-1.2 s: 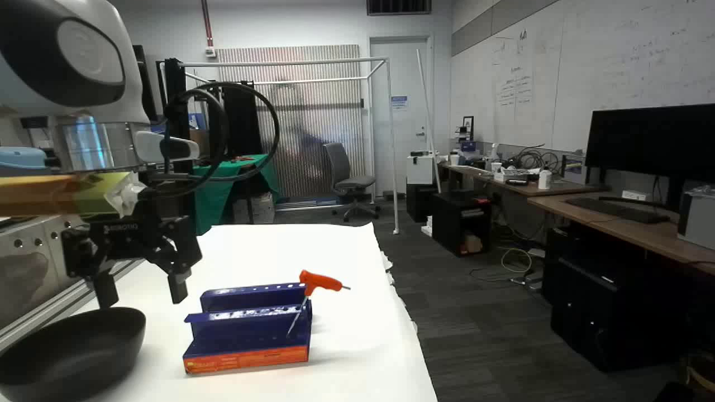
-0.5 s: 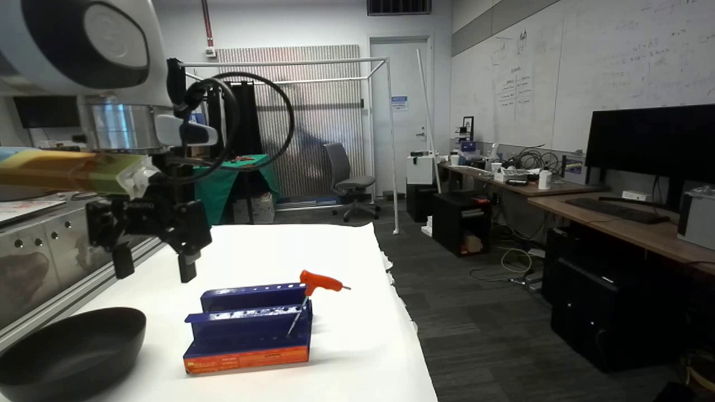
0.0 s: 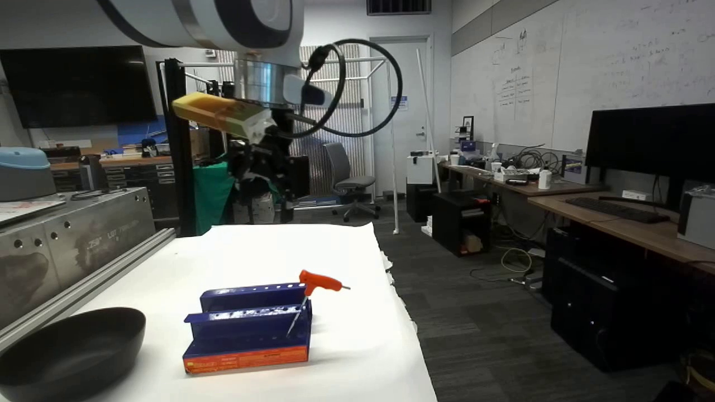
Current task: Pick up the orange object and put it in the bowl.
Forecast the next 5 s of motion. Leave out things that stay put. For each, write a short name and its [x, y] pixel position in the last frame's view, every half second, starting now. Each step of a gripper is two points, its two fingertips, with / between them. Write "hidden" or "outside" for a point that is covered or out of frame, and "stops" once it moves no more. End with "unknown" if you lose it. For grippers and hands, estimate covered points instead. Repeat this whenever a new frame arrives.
orange T-handle hex key: [313, 290] [313, 290] [312, 287] [312, 283] [316, 274] [333, 232] [303, 186] [222, 206] [160, 271] [126, 312] [144, 324]
gripper: [286, 223]/[248, 208] [334, 264]/[309, 243] [317, 284]/[306, 262] [317, 280]/[314, 272] [317, 279]/[315, 273] [346, 225]/[344, 220] [315, 172]/[311, 166] [242, 191]/[239, 183] [154, 276]/[150, 267] [136, 306]/[130, 298] [167, 300]/[148, 276]

